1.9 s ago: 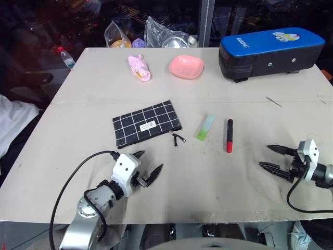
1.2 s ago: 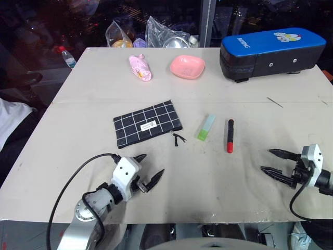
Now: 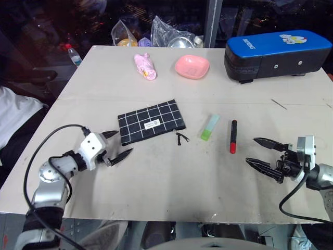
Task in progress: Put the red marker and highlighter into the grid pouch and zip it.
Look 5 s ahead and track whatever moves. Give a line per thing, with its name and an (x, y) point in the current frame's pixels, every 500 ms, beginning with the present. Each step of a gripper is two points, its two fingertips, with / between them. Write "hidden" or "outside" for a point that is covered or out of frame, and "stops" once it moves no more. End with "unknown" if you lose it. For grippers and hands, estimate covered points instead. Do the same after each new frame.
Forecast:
black grid pouch: (151, 122) (150, 123) (147, 124) (147, 124) (149, 124) (161, 119) (174, 113) (187, 109) (193, 108) stops
left gripper: (119, 131)/(133, 148) (125, 127)/(136, 147) (116, 124)/(125, 146) (112, 124)/(119, 146) (94, 124)/(103, 146) (120, 115)/(126, 136) (141, 107)/(147, 127) (158, 105)/(164, 124) (168, 107)/(172, 125) (173, 109)/(175, 129) (182, 110)/(184, 130)
right gripper: (246, 159)/(253, 139) (245, 158)/(253, 137) (244, 157)/(252, 136) (242, 155)/(250, 135) (241, 155)/(249, 135) (241, 155)/(250, 136) (242, 156)/(252, 136) (242, 156)/(252, 136) (242, 154)/(253, 135) stops

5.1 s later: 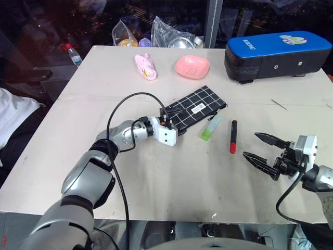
black grid pouch: (195, 108) (195, 102) (198, 98) (199, 98) (203, 86) (200, 97) (197, 106) (199, 106) (199, 108) stops
left gripper: (185, 109)/(187, 130) (186, 104)/(187, 111) (189, 103)/(189, 107) (189, 103)/(190, 106) (187, 90)/(188, 92) (185, 102)/(186, 105) (184, 109)/(185, 111) (185, 112)/(186, 114) (185, 114)/(186, 116) (186, 115)/(187, 117) (187, 116)/(188, 118)
right gripper: (242, 153)/(254, 133) (242, 152)/(255, 133) (242, 148)/(256, 129) (245, 147)/(259, 129) (238, 126)/(255, 111) (215, 103)/(235, 96) (206, 108)/(223, 99) (211, 106)/(219, 104) (214, 109)/(217, 107) (209, 114)/(211, 111) (199, 118)/(202, 116)

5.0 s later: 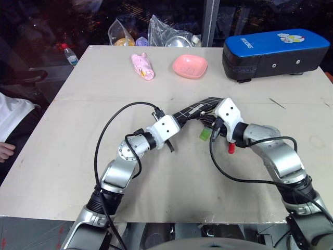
red and black marker: (233, 136) (233, 136) (231, 136) (230, 136) (230, 136) (230, 136) (230, 136) (248, 116) (231, 114) (213, 112) (203, 108)
left gripper: (187, 116)/(188, 118) (188, 116)/(189, 118) (184, 114)/(185, 116) (181, 112)/(182, 115) (182, 114)/(183, 116) (180, 114)/(181, 117) (178, 113)/(179, 116) (178, 113)/(179, 116) (182, 114)/(183, 117) (184, 113)/(185, 116) (179, 110)/(180, 113)
right gripper: (199, 118)/(202, 116) (183, 127)/(185, 124) (197, 113)/(200, 111) (212, 99)/(215, 97) (207, 112)/(212, 104) (204, 118)/(217, 96) (214, 138)/(231, 131) (246, 124)/(253, 122) (235, 120)/(238, 114) (221, 117)/(226, 110) (214, 116)/(225, 109)

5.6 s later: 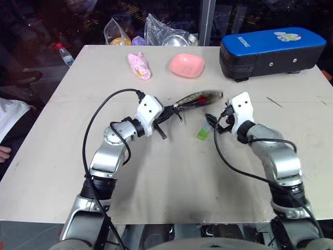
black grid pouch: (191, 103) (187, 99) (187, 101) (187, 101) (194, 104) (201, 107) (207, 110) (209, 109) (210, 108) (207, 108) (207, 107)
green highlighter: (207, 128) (206, 128) (208, 127) (233, 109) (226, 111) (219, 113) (215, 114) (220, 108) (220, 108) hidden hidden
left gripper: (174, 107)/(175, 109) (171, 104)/(172, 107) (170, 105)/(171, 108) (172, 107)/(173, 109) (179, 108)/(180, 111) (186, 110)/(187, 113) (192, 111)/(193, 114) stops
right gripper: (206, 114)/(225, 108) (198, 127)/(211, 123) (203, 130)/(211, 129) (231, 116)/(237, 114) (221, 116)/(225, 112) (212, 117)/(214, 111) (206, 116)/(210, 104) (209, 114)/(225, 87) (191, 134)/(206, 123) (186, 118)/(194, 113) (195, 108)/(197, 106)

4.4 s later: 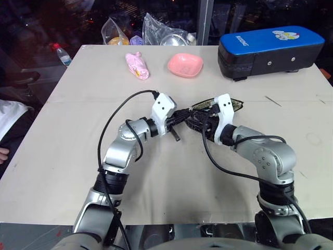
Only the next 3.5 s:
black grid pouch: (208, 108) (207, 108) (207, 105) (204, 108) (201, 108) (199, 108) (197, 110) (194, 113)
left gripper: (190, 110)/(191, 113) (189, 111)/(190, 114) (190, 113)/(191, 115) (188, 114)/(189, 116) (187, 115)/(188, 117) (185, 116)/(187, 119) (182, 118)/(185, 122) (178, 120)/(183, 125)
right gripper: (185, 120)/(194, 114) (191, 110)/(194, 109) (210, 96)/(213, 95) (249, 89)/(253, 87) (225, 108)/(234, 106) (209, 119)/(221, 116) (215, 123)/(229, 118) (220, 126)/(237, 120)

